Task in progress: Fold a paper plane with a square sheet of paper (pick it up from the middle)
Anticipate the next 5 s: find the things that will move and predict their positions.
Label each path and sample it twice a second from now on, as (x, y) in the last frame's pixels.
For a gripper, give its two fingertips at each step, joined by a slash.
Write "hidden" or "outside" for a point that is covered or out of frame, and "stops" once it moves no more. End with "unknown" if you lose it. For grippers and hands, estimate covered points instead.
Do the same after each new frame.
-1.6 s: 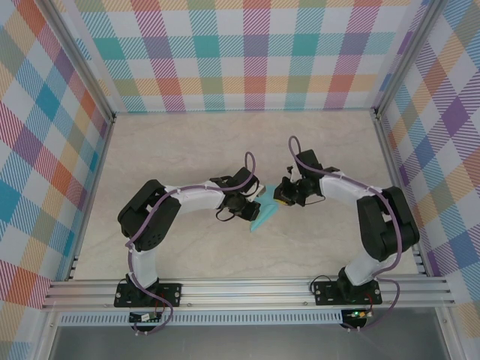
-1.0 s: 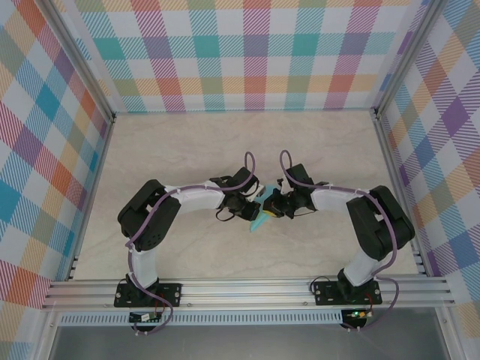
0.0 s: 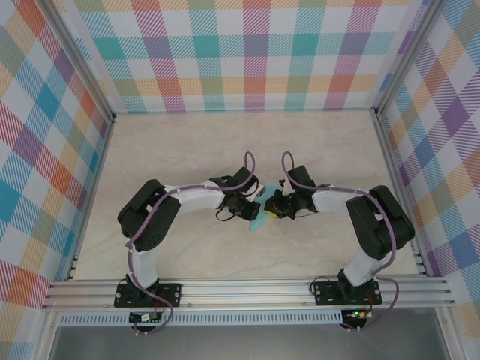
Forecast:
robot's left gripper: (254, 215)/(254, 215) (253, 215)/(254, 215) (253, 215)/(254, 215) (253, 215)/(254, 215) (253, 215)/(254, 215) (253, 215)/(254, 215) (252, 213)/(255, 215) (253, 210)/(257, 211) (260, 223)/(264, 222) (258, 225)/(262, 225) (257, 226)/(261, 226)
robot's right gripper: (264, 210)/(266, 211) (268, 211)/(269, 212) (271, 209)/(272, 209) (274, 202)/(275, 203) (276, 205)/(277, 206) (266, 207)/(267, 207) (267, 212)/(268, 212) stops

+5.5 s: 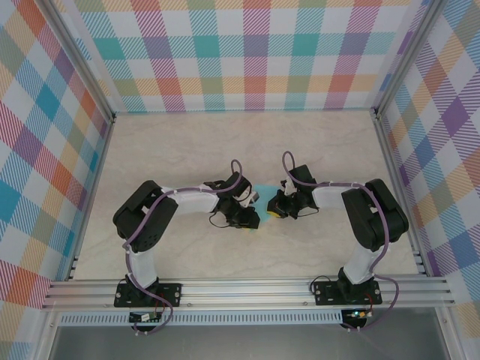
robot's right gripper: (267, 212)/(268, 212) (268, 211)/(268, 212) (268, 211)/(268, 212) (268, 212)/(268, 212) (268, 211)/(268, 212) (268, 211)/(269, 212) (263, 211)/(264, 211) (259, 219)/(259, 219) (260, 219)/(261, 219) (268, 210)/(269, 211) (276, 205)/(277, 206)

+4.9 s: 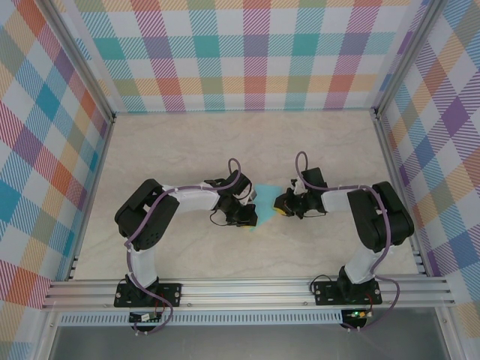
robot's left gripper: (253, 226)/(254, 226) (253, 226)/(254, 226) (252, 225)/(254, 225) (266, 215)/(269, 215) (262, 223)/(265, 223) (257, 228)/(260, 227) (251, 233)/(254, 232) (246, 224)/(249, 224) (255, 208)/(259, 208) (254, 209)/(258, 209) (254, 212)/(257, 211)
robot's right gripper: (273, 207)/(274, 208) (270, 205)/(272, 206) (268, 212)/(269, 213) (268, 212)/(269, 213) (268, 212)/(269, 213) (268, 212)/(269, 213) (268, 212)/(269, 213) (269, 210)/(271, 211) (274, 204)/(279, 207) (275, 207)/(281, 211) (278, 208)/(285, 213)

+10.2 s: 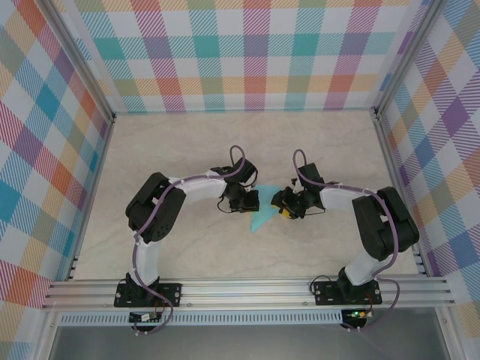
robot's left gripper: (255, 211)/(256, 211) (255, 211)/(256, 211) (252, 205)/(257, 204) (248, 216)/(256, 216) (250, 217)/(260, 218) (252, 222)/(264, 226) (253, 220)/(263, 225) (254, 219)/(260, 222) (252, 218)/(258, 220) (250, 216)/(257, 219) (252, 216)/(254, 217)
robot's right gripper: (271, 206)/(279, 211) (269, 203)/(276, 208) (267, 203)/(271, 206) (268, 206)/(271, 208) (268, 206)/(270, 207) (268, 206)/(270, 207) (268, 204)/(269, 205) stops

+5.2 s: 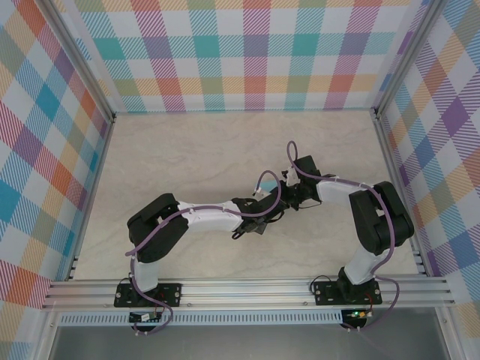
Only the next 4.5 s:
robot's right gripper: (267, 202)/(268, 203) (270, 193)/(277, 198) (272, 197)/(277, 201) (260, 204)/(262, 206) (255, 200)/(257, 202) stops

